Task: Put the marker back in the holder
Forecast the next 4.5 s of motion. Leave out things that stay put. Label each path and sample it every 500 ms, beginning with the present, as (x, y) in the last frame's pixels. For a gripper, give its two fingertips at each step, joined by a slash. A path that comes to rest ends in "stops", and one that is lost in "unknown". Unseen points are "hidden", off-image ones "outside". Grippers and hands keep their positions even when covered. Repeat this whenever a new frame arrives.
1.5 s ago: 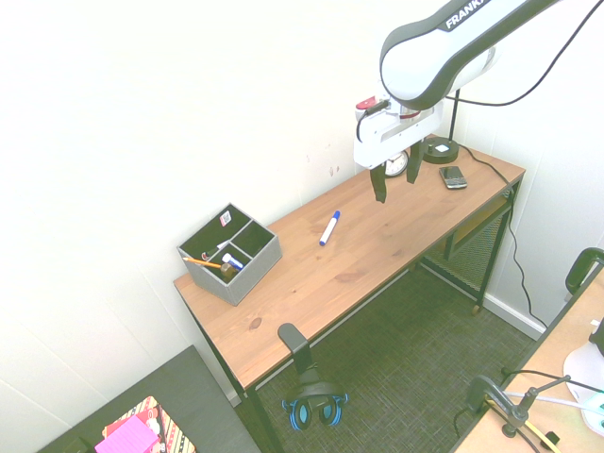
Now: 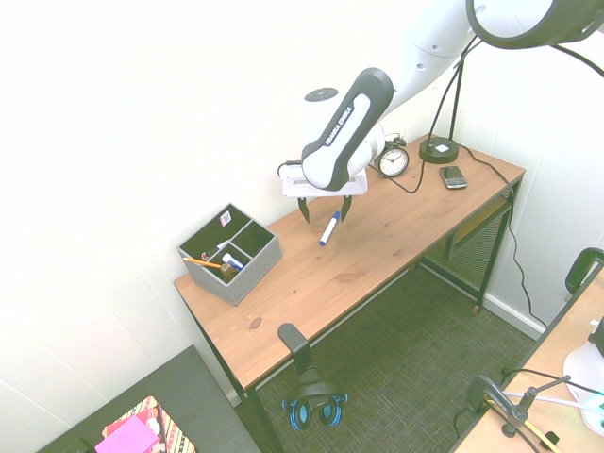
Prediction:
blue and white marker: (329, 228) (329, 228) (327, 228) (313, 225) (280, 220) (254, 223) (248, 238) (255, 245) (257, 250) (259, 254)
robot gripper: (309, 224)/(342, 222) (307, 231)/(337, 230) (313, 233)/(331, 233) (307, 231)/(315, 232) (275, 223)/(282, 226) (247, 225)/(255, 229) (239, 240)/(247, 245) (252, 240)/(265, 244) (277, 223)/(305, 225) (294, 212)/(331, 212)

